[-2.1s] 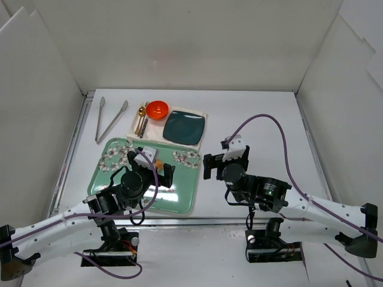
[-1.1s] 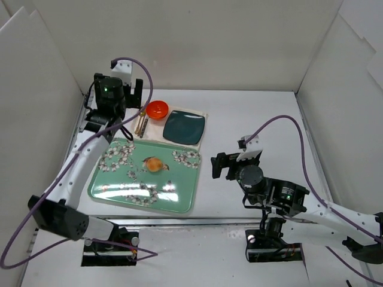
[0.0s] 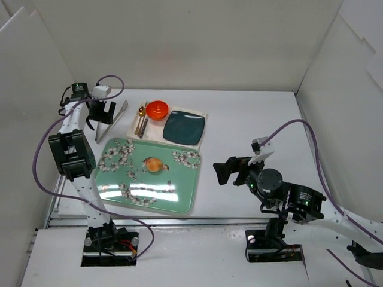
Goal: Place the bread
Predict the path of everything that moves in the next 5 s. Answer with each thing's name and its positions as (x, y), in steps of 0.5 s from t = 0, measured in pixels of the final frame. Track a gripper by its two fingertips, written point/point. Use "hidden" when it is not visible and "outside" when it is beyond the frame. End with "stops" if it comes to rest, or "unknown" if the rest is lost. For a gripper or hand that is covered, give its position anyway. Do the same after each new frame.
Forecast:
metal tongs: (109, 118) (109, 118) (109, 118) (109, 118) (109, 118) (109, 118) (108, 118) (106, 118) (102, 116) (99, 114) (112, 136)
left gripper: (95, 103)/(113, 104) (97, 107)/(114, 109) (98, 108)/(115, 110) (99, 109)/(115, 110) (98, 108)/(115, 110) (98, 109)/(113, 111) (99, 109)/(112, 111) (98, 108)/(109, 109) (95, 105)/(104, 105) (91, 101)/(99, 102) (103, 125)/(114, 127)
right gripper: (218, 165)/(257, 158) (219, 165)/(258, 158) (221, 163)/(261, 157) (221, 163)/(261, 157) (221, 163)/(261, 157) (222, 163)/(264, 157) (224, 163)/(266, 157) (226, 164)/(269, 158) stops

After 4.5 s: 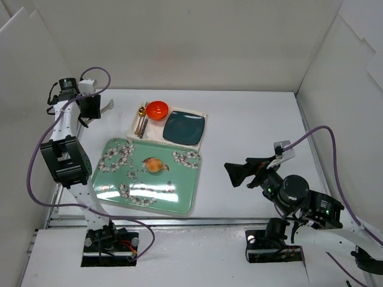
metal tongs: (98, 112) (111, 134) (124, 156) (133, 162) (140, 166) (143, 167) (144, 168) (143, 167) (141, 157) (164, 124) (173, 124)
round bread bun: (154, 164) (154, 164) (154, 164) (154, 164) (154, 164) (154, 164) (154, 164) (153, 163) (153, 150) (174, 119) (181, 121)
left gripper: (90, 99)/(98, 100) (102, 123)/(112, 125) (114, 147)/(127, 150) (125, 151)/(137, 156) (138, 153)/(149, 159) (141, 153)/(152, 159) (143, 154)/(154, 159) (144, 153)/(152, 157) (143, 142)/(151, 147) (166, 108)/(174, 112) (176, 109)/(183, 113)
right gripper: (229, 166)/(272, 160) (228, 164)/(272, 159) (228, 162)/(271, 158) (229, 161)/(271, 157) (233, 161)/(277, 158) (234, 160)/(279, 158) (235, 161)/(280, 159) stops

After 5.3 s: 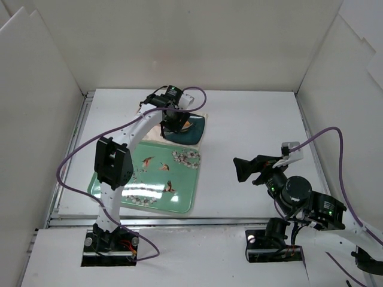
metal tongs: (177, 127) (175, 114) (136, 98) (118, 104) (115, 114) (114, 118) stops
left gripper: (181, 112)/(188, 117) (177, 99)/(185, 103) (133, 83)/(142, 86) (113, 90)/(122, 92) (108, 101)/(117, 102) (108, 107)/(117, 108) (106, 109)/(116, 111) (103, 104)/(121, 107) (110, 79)/(142, 83) (124, 111)/(165, 130) (129, 136)/(169, 158)
right gripper: (237, 160)/(281, 158) (237, 161)/(281, 159) (237, 161)/(281, 159) (236, 162)/(281, 159) (235, 162)/(279, 159) (234, 163)/(277, 159) (232, 163)/(275, 159) (232, 163)/(275, 159) (232, 162)/(274, 158) (227, 160)/(269, 155) (220, 159)/(262, 151)

